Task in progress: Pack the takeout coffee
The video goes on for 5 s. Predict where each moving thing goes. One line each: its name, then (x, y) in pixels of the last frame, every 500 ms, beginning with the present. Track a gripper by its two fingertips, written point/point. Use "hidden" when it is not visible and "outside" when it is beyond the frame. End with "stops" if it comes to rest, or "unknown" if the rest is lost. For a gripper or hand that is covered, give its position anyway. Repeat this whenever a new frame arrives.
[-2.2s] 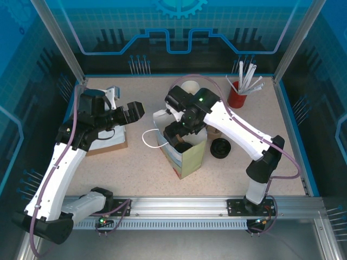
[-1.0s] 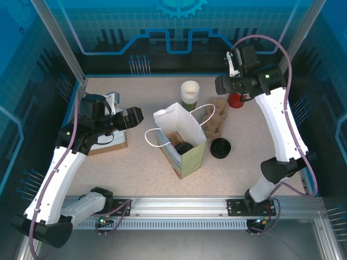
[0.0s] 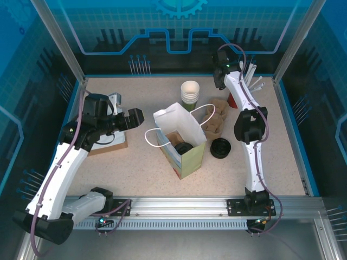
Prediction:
white paper-wrapped straw: hidden hidden hidden hidden (224, 79) (210, 93) (183, 120) (174, 130) (179, 132) stops
robot's left gripper: (123, 121)/(141, 116) (124, 122)/(142, 116) (123, 121)/(141, 116) (121, 122)/(139, 118) (118, 124)/(136, 120) (113, 127)/(132, 122) (112, 128)/(131, 123) (112, 128)/(130, 123) (111, 128)/(130, 123) (101, 127)/(119, 117) (98, 128)/(115, 121)
robot's right gripper: (222, 83)/(232, 81) (229, 81)/(230, 80) (234, 73)/(235, 72) (229, 64)/(229, 64) (229, 59)/(229, 59) (212, 80)/(212, 80) (182, 110)/(182, 110) (169, 120)/(171, 119) (171, 111)/(178, 107) (207, 104)/(224, 98) (222, 118)/(240, 117)

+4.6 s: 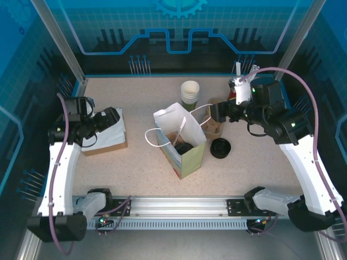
robot's left gripper: (98, 127)/(115, 116) (100, 125)/(117, 120) (112, 114)/(126, 113) (116, 113)/(126, 113) (116, 111)/(124, 111) stops
robot's right gripper: (212, 107)/(230, 102) (223, 118)/(242, 118) (226, 121)/(245, 121) (225, 121)/(244, 122) stops

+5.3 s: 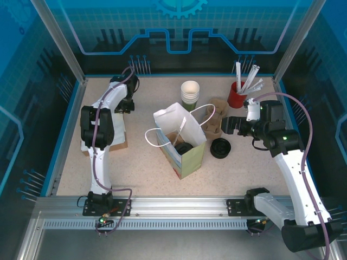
white napkin: (103, 129) (103, 129) (103, 129) (103, 129) (103, 129) (105, 125) (113, 112) (147, 81) (174, 92) (177, 97) (174, 100)
robot's left gripper: (118, 113)/(123, 113) (119, 114)/(122, 114) (120, 114)/(122, 114) (119, 113)/(123, 113) (120, 112)/(121, 112) (114, 102)/(115, 102) (116, 88)/(116, 88) (141, 57)/(141, 57) (169, 65)/(169, 65) (177, 75)/(177, 75) (177, 76)/(177, 76)
robot's right gripper: (223, 122)/(242, 122) (223, 122)/(242, 122) (223, 122)/(241, 123) (222, 122)/(241, 122) (222, 122)/(240, 122) (222, 122)/(240, 122) (220, 119)/(236, 116) (210, 107)/(223, 92) (187, 100)/(197, 74) (172, 104)/(179, 78) (173, 98)/(176, 87)

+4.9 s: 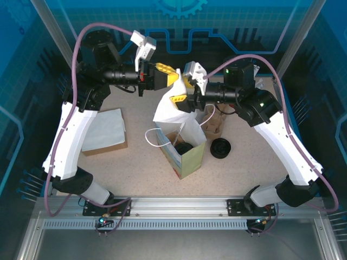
white napkin: (174, 100) (174, 100) (175, 100) (174, 110) (178, 117) (180, 123) (180, 129) (180, 135) (179, 136) (178, 134) (177, 132)
robot's left gripper: (177, 76)/(177, 76) (173, 72)/(174, 78) (140, 85)/(149, 105) (129, 115)/(143, 124) (122, 116)/(138, 124) stops
robot's right gripper: (172, 99)/(176, 85) (175, 93)/(175, 93) (175, 91)/(175, 91) (171, 105)/(171, 105) (174, 112)/(174, 112) (178, 116)/(178, 116) (176, 124)/(177, 124) (174, 132)/(174, 132) (174, 134)/(176, 131) (173, 131)/(180, 122) (173, 127)/(181, 118)

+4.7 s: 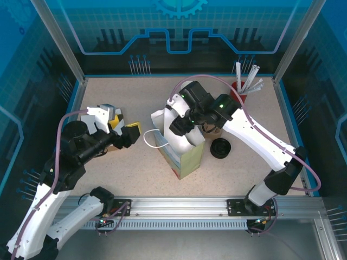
robot's left gripper: (123, 116)/(140, 123) (122, 115)/(138, 121) (121, 115)/(138, 121) (122, 115)/(139, 121) (122, 115)/(140, 121) (115, 114)/(136, 117) (97, 118)/(118, 113) (99, 128)/(120, 124) (106, 129)/(126, 127) (106, 127)/(126, 126) (109, 125)/(128, 124)
robot's right gripper: (173, 128)/(181, 118) (172, 126)/(179, 119) (174, 126)/(174, 126) (174, 135)/(175, 133) (170, 130)/(177, 121) (180, 118)/(191, 107) (228, 113)/(251, 105) (246, 129)/(268, 132) (233, 131)/(252, 131) (223, 125)/(242, 122) (225, 124)/(244, 122)

